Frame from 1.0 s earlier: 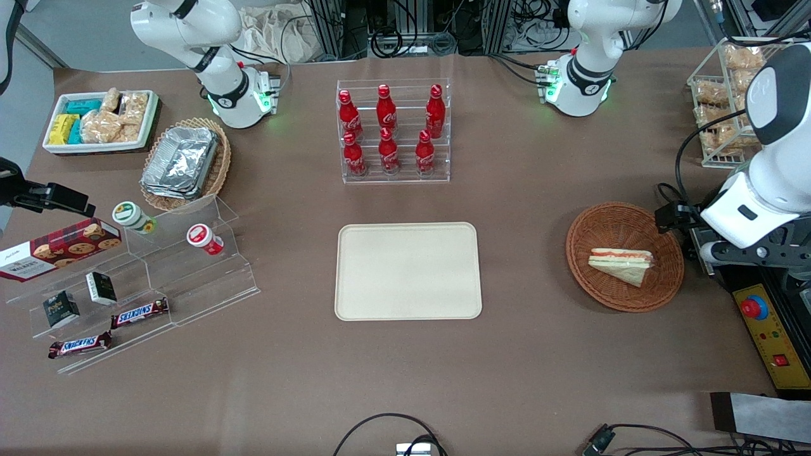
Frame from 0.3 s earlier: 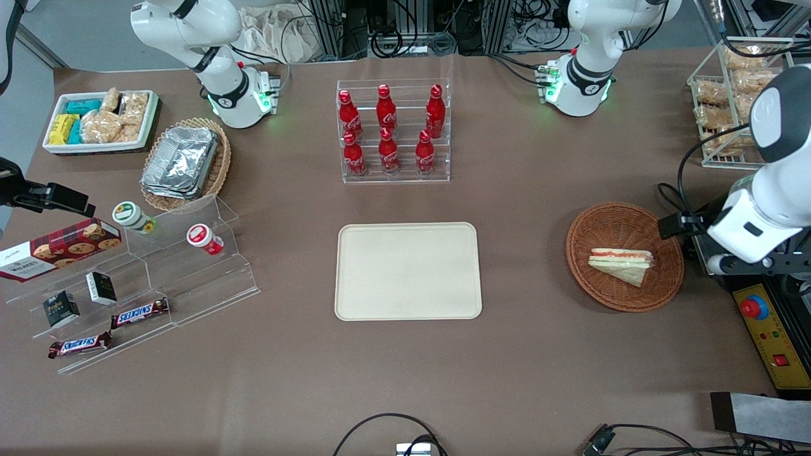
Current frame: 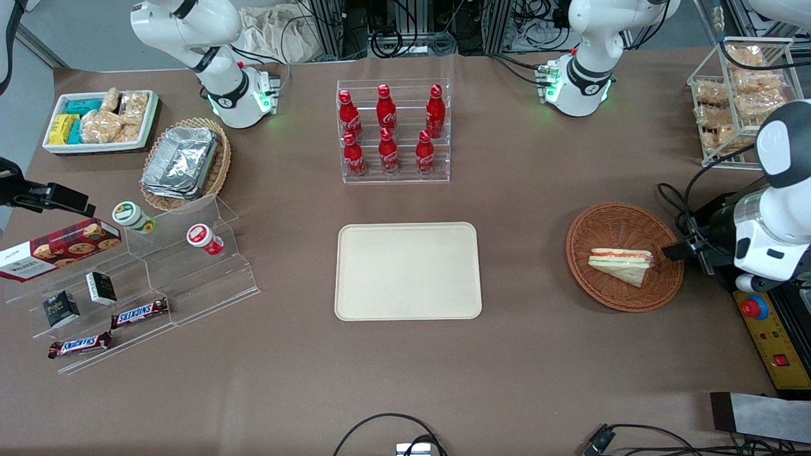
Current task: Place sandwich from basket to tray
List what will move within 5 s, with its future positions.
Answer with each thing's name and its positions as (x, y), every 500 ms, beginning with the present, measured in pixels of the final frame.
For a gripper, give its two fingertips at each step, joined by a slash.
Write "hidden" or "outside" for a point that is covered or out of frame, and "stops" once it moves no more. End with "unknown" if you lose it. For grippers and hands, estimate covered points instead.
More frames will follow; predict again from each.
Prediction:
wrapped triangular sandwich: (621, 265) (621, 265) (621, 265) (621, 265) (621, 265) (624, 267) (627, 262) (563, 248) hidden (464, 277) (464, 277)
gripper: (666, 252)/(704, 234) (655, 268)/(679, 241) (642, 272)/(660, 244) (635, 277)/(650, 248) (632, 276)/(644, 252) (639, 273)/(644, 263) (656, 268)/(662, 263) (568, 253)/(577, 252) (481, 265)/(488, 265) (464, 281)/(471, 280) (455, 287)/(481, 282)

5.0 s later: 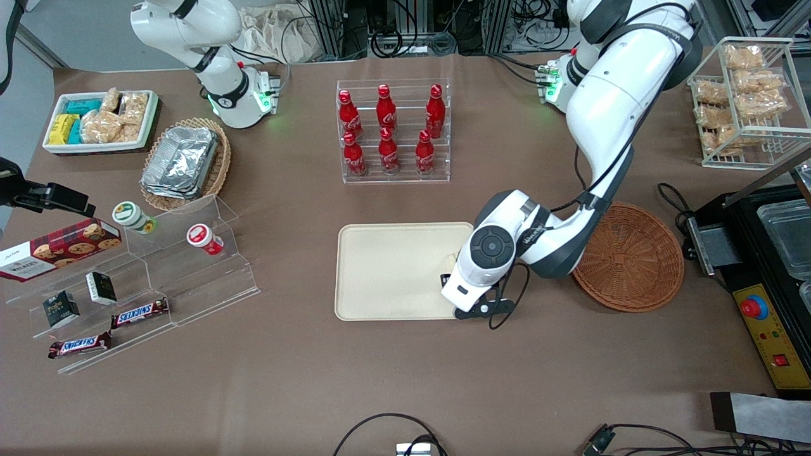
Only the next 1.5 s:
gripper: (455, 286)/(481, 282) (502, 277)/(542, 265) (537, 225)/(580, 215) (579, 220)/(624, 213)

